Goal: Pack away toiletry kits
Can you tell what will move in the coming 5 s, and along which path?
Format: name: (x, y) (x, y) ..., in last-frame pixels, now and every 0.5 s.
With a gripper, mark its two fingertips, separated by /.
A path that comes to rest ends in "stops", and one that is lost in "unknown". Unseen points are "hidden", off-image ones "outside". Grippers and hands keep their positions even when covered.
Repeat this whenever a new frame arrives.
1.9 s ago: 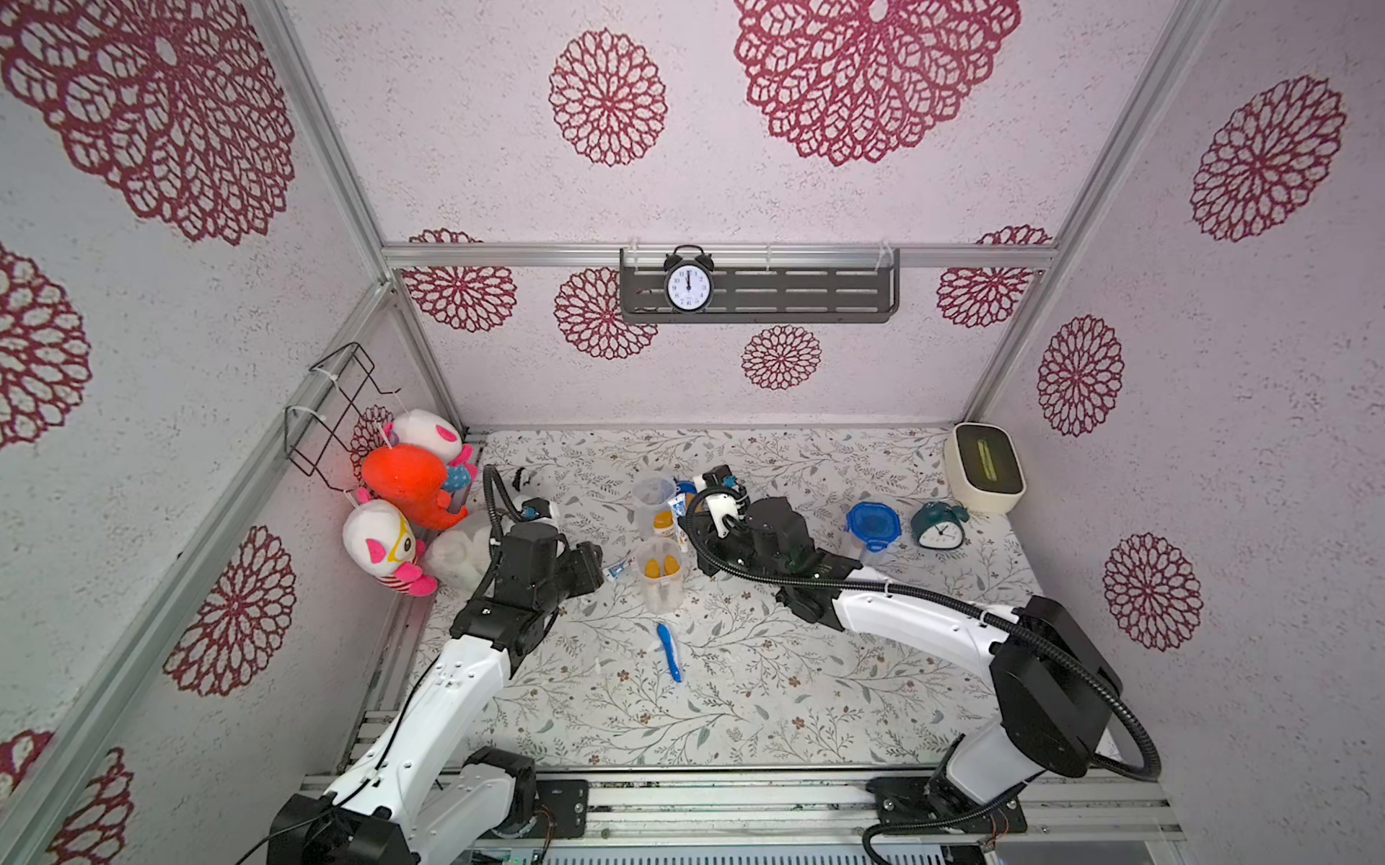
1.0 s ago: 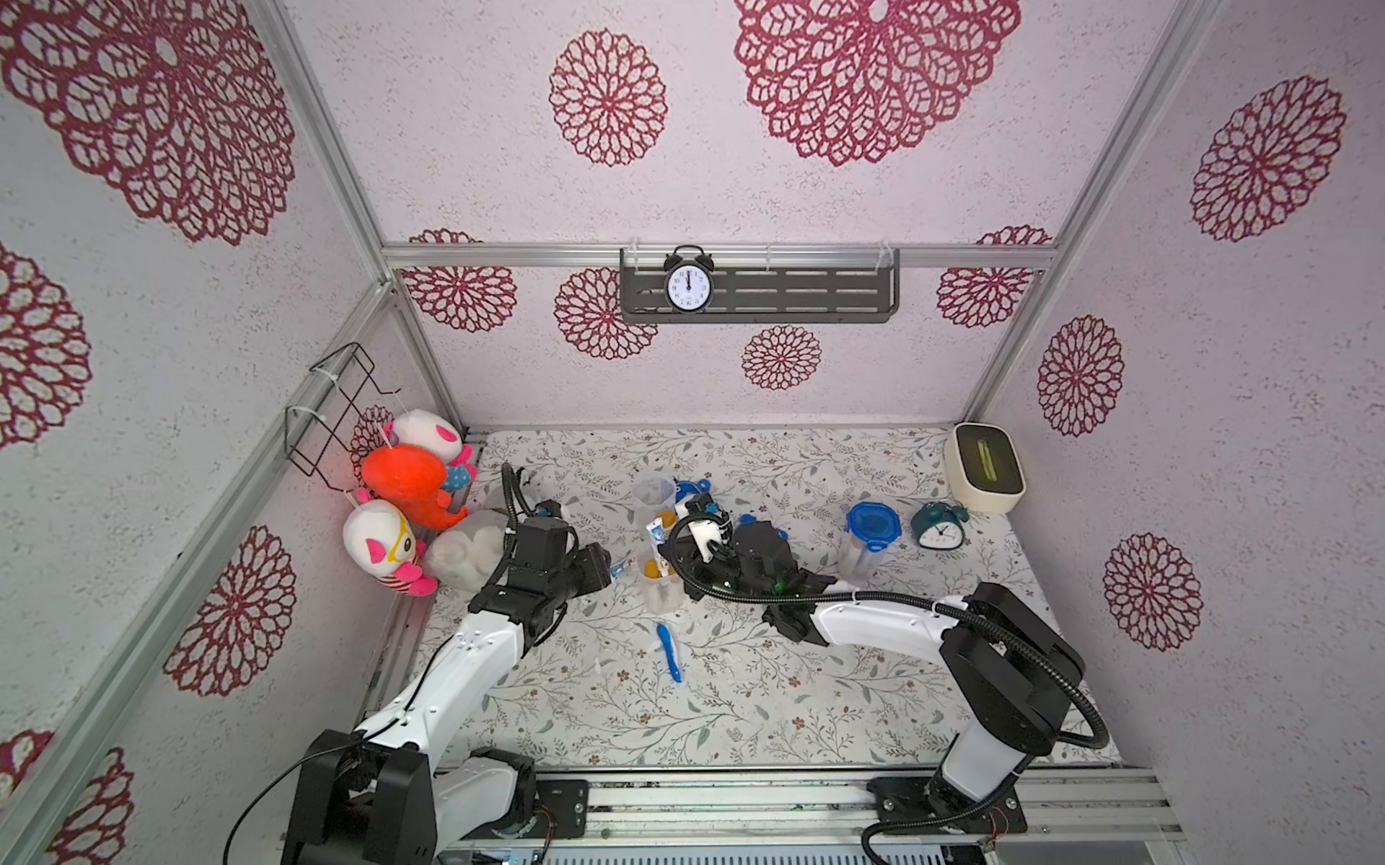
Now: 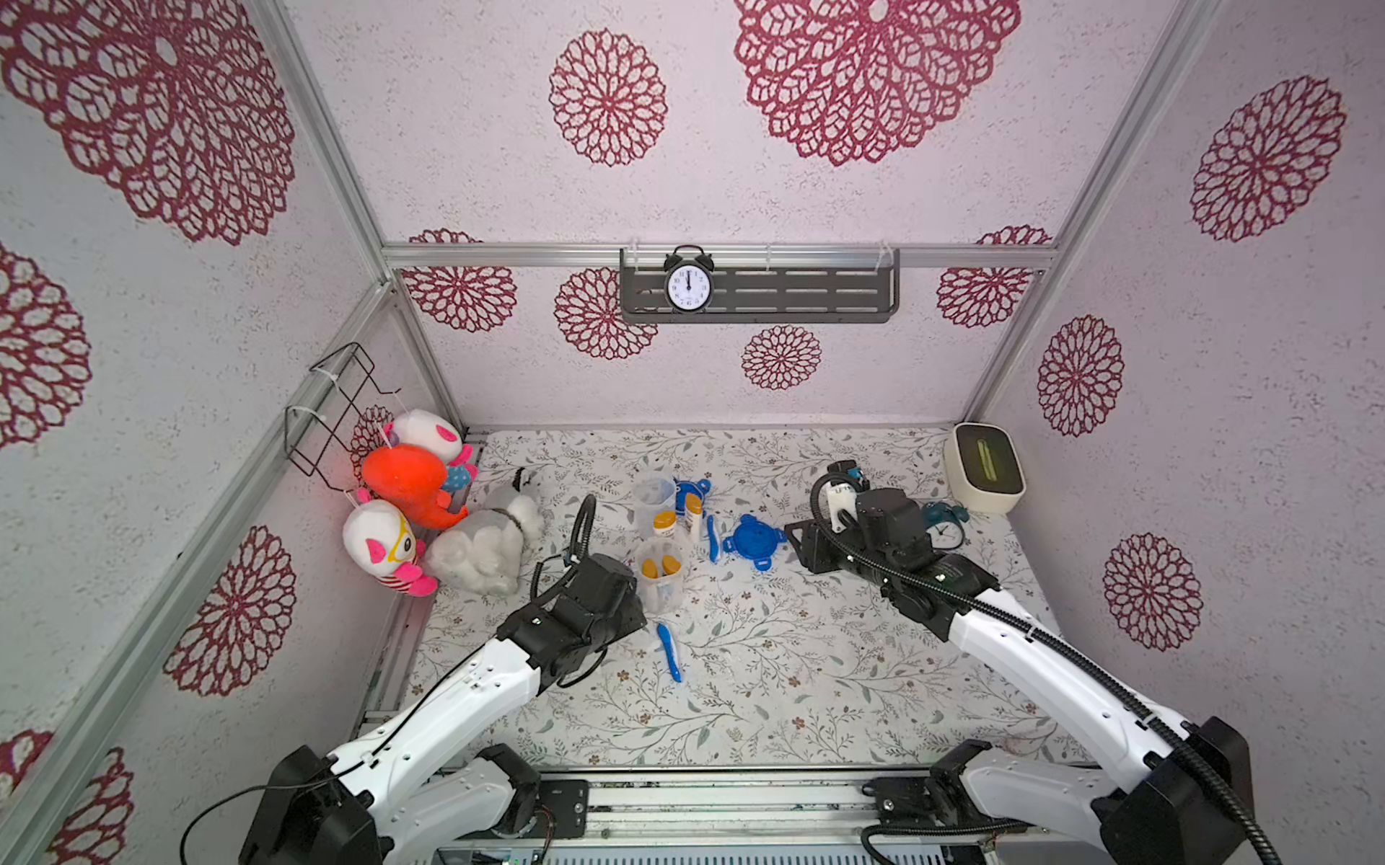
blue toothbrush: (669, 651) hidden hidden hidden hidden hidden hidden (746, 506) (741, 513) (719, 507) (658, 543)
robot's left gripper: (614, 616)/(640, 603) (666, 635)/(695, 622) (661, 670)/(686, 660) (667, 677)/(686, 670) (675, 680)/(688, 677) (732, 627)/(746, 631) (716, 528)/(729, 533) (726, 524)/(738, 532) (723, 523)/(738, 533) (593, 496)/(632, 498) (574, 539)/(602, 531)
robot's right gripper: (784, 531)/(807, 528) (803, 571)/(823, 572) (809, 571)/(828, 572) (811, 569)/(829, 571) (813, 564)/(830, 567) (815, 552)/(831, 557) (803, 498)/(817, 500) (752, 484)/(763, 485) (745, 486)/(751, 486) (718, 480)/(725, 478) (654, 515)/(660, 509)

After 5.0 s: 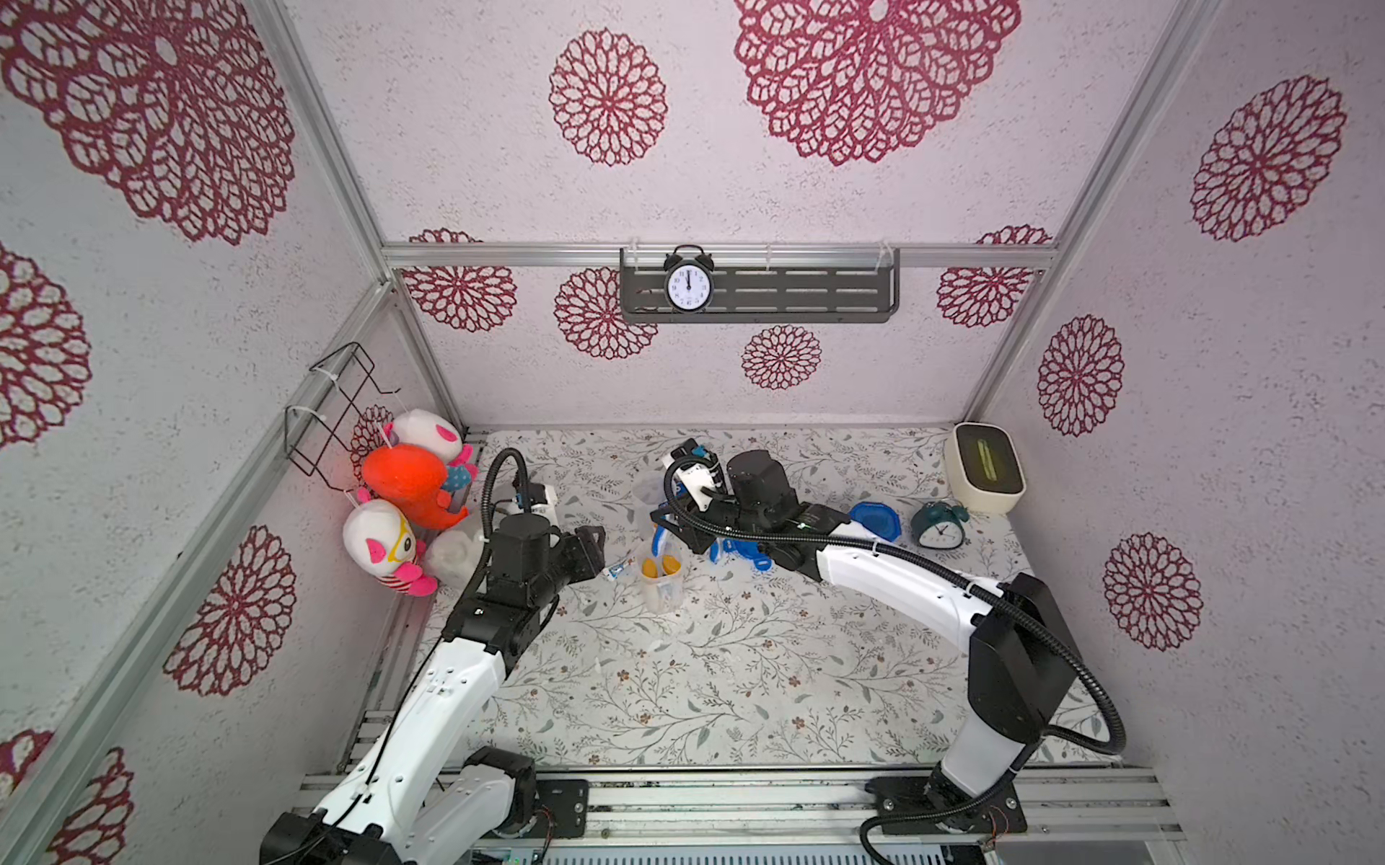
blue clip-on lid: (753, 541) (753, 541) hidden (753, 541) (753, 541) (753, 541) (758, 557) (749, 599) (743, 612) (738, 623) (737, 624)
robot's left gripper: (574, 539)/(602, 531) (581, 539)/(608, 531) (583, 538)/(609, 529) (595, 534)/(620, 528) (610, 533)/(637, 530) (612, 530)/(643, 528) (612, 524)/(643, 524) (654, 537)/(685, 540) (677, 588)/(709, 584) (688, 629)/(726, 626) (690, 641)/(729, 637)
robot's right gripper: (654, 515)/(660, 509) (649, 513)/(655, 506) (651, 537)/(663, 522) (702, 498)/(724, 488) (759, 520)/(786, 520) (740, 521)/(771, 515) (744, 537)/(769, 531) (734, 601)/(757, 597) (746, 577)/(768, 577) (738, 594)/(757, 592) (736, 601)/(752, 599)

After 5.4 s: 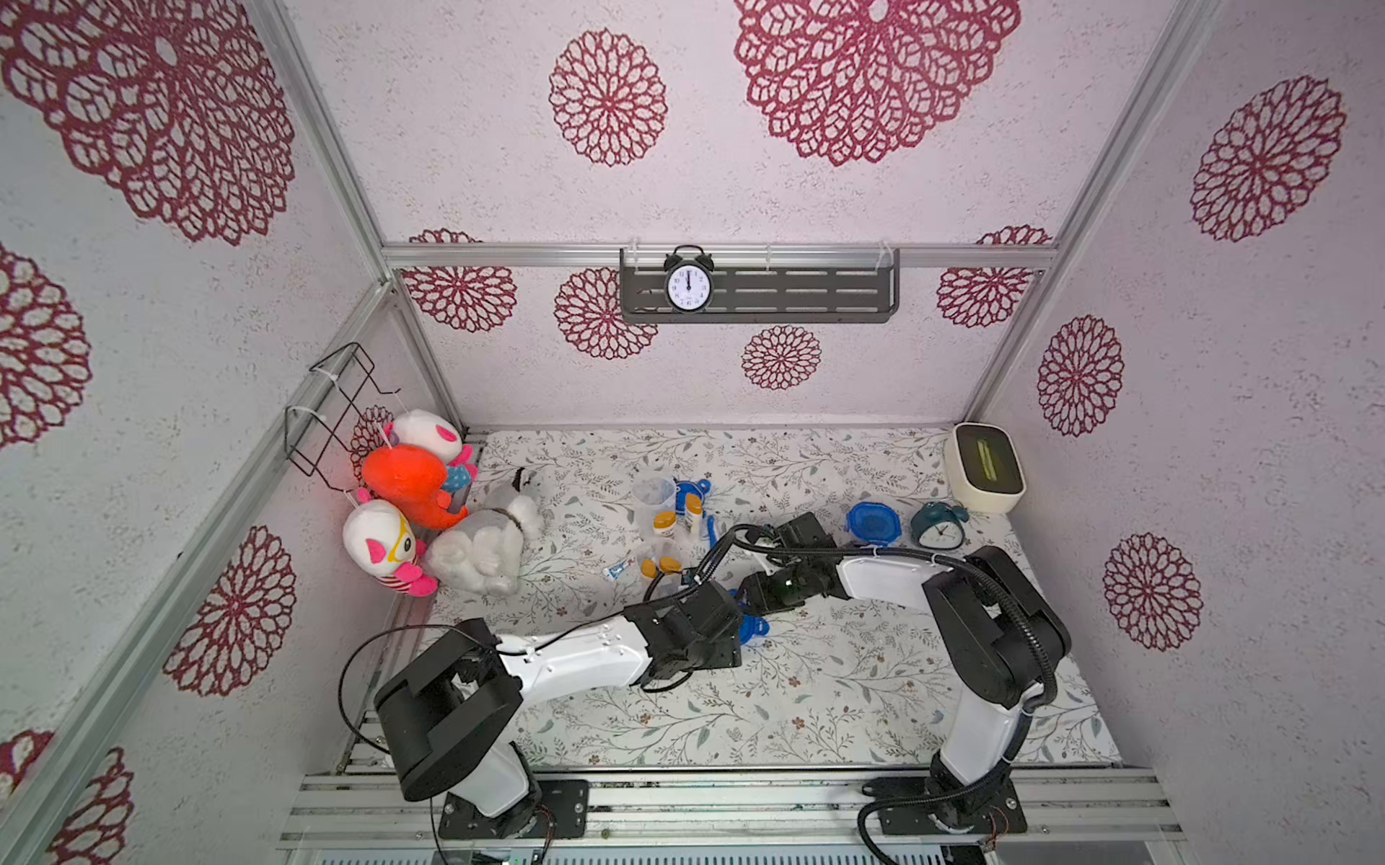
blue clip-on lid: (736, 625) (729, 630) (725, 634) (725, 629) (723, 634) (721, 638) (725, 619) (741, 572) (718, 532) (681, 526) (672, 532)
robot's left gripper: (697, 648)/(738, 644) (699, 650)/(739, 646) (701, 645)/(739, 639) (701, 644)/(736, 639) (700, 644)/(735, 640) (698, 642)/(732, 638) (704, 626)/(738, 623) (694, 572)/(730, 575) (608, 491)/(652, 498) (588, 496)/(630, 497) (584, 517)/(627, 514)
robot's right gripper: (731, 608)/(748, 606) (730, 620)/(745, 620) (730, 624)/(744, 627) (730, 614)/(739, 619) (731, 616)/(738, 618) (733, 629)/(736, 629) (741, 620)/(744, 620) (766, 576)/(769, 577) (738, 522)/(740, 522) (703, 523)/(705, 525) (688, 542)/(690, 545)

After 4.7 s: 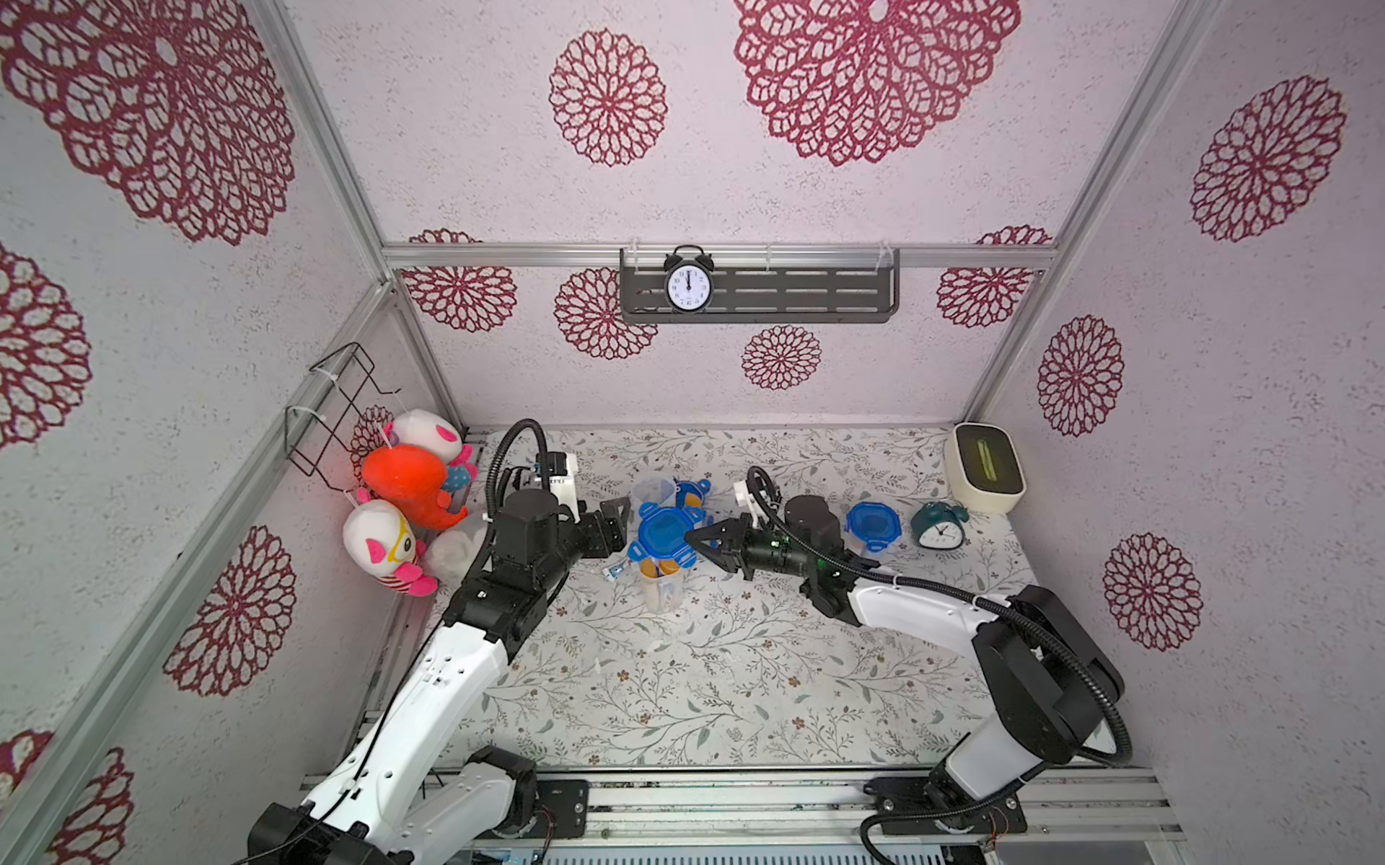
robot's left gripper: (585, 504)/(628, 502) (593, 521)/(636, 519) (609, 534)/(650, 536) (613, 540)/(653, 541) (619, 552)/(655, 553) (623, 555)/(655, 556) (625, 554)/(656, 555) (622, 556)/(653, 557) (621, 553)/(653, 554) (607, 547)/(645, 548) (606, 550)/(643, 550)
robot's right gripper: (687, 535)/(689, 538) (680, 548)/(682, 550) (682, 552)/(683, 554) (675, 563)/(677, 566) (673, 563)/(674, 566) (672, 561)/(674, 566) (675, 558)/(680, 568) (696, 551)/(707, 565) (707, 517)/(727, 523) (680, 536)/(699, 532) (673, 534)/(688, 527)

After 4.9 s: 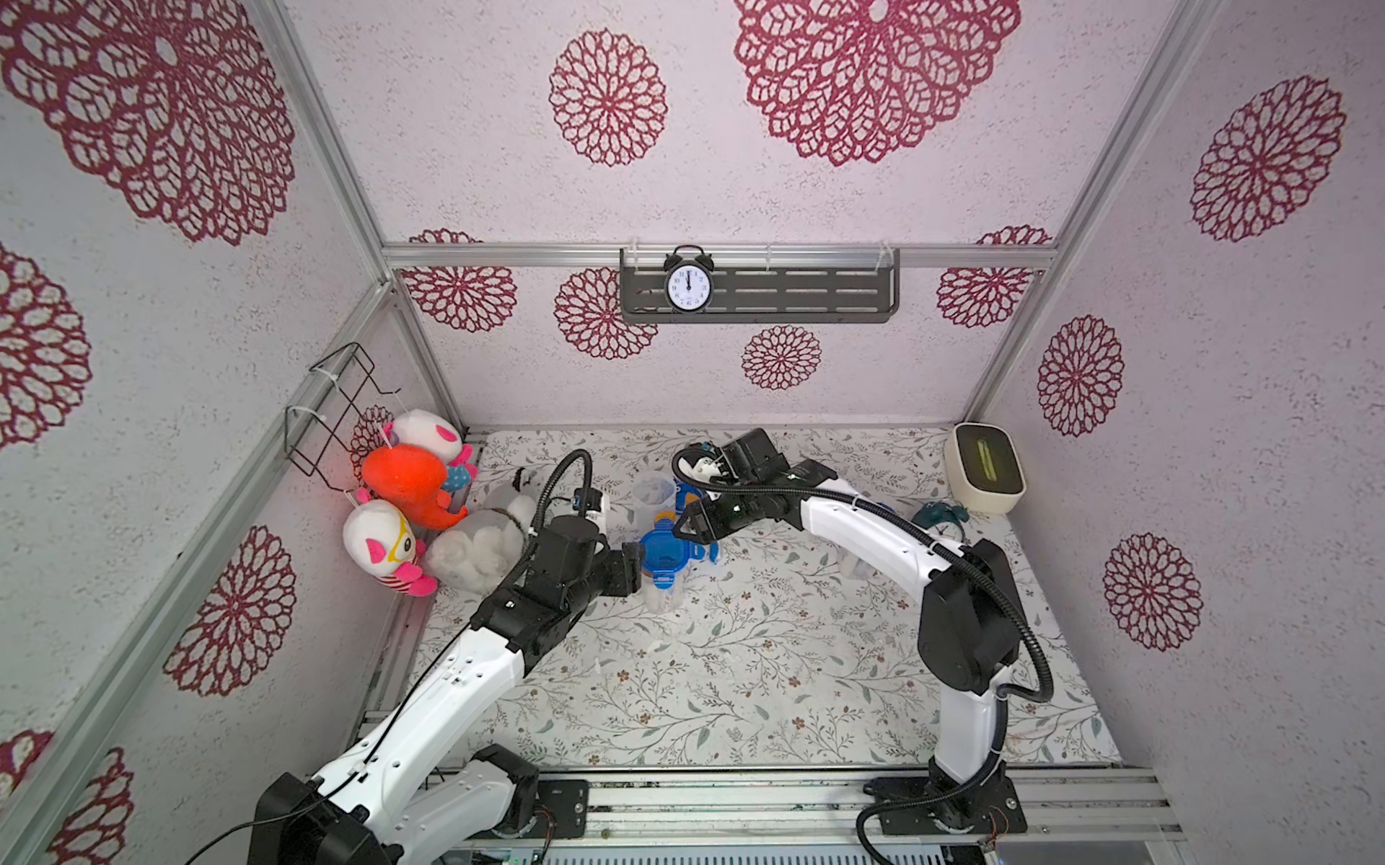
robot's right gripper: (675, 533)/(691, 526) (671, 538)/(684, 532) (663, 538)/(674, 531) (660, 538)/(671, 530) (679, 534)/(693, 526) (712, 543)/(729, 543) (703, 535)/(717, 541) (684, 558)/(699, 565) (675, 554)/(691, 562) (673, 550)/(689, 559) (665, 568)/(682, 575)

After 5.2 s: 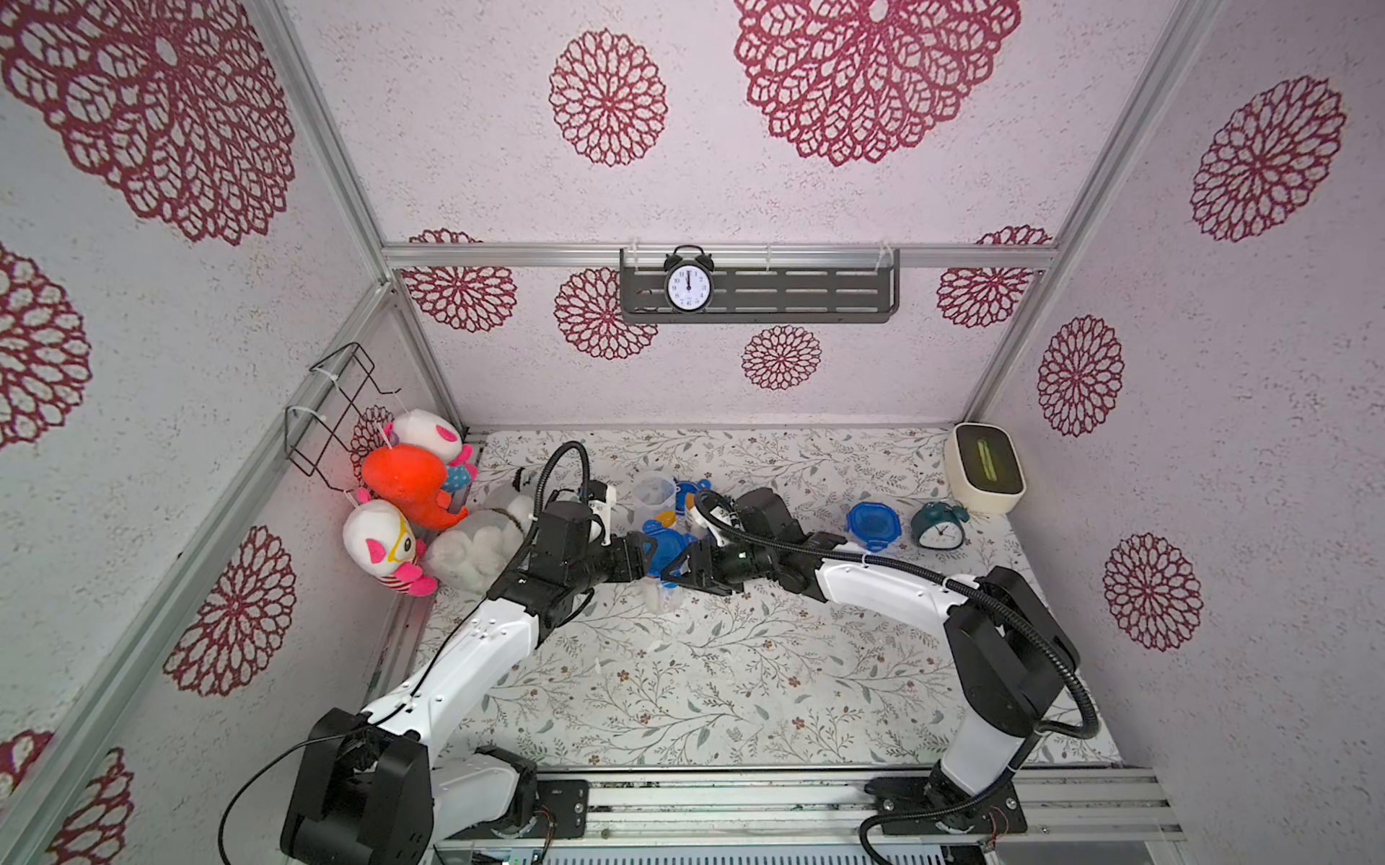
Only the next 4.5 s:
robot's right gripper: (662, 575)/(679, 581) (661, 580)/(673, 584) (660, 587)/(668, 589) (656, 586)/(664, 589) (649, 585)/(656, 588) (657, 589)/(665, 592) (667, 579)/(679, 583) (671, 570)/(683, 573) (677, 568)/(690, 572) (694, 565)/(712, 568)

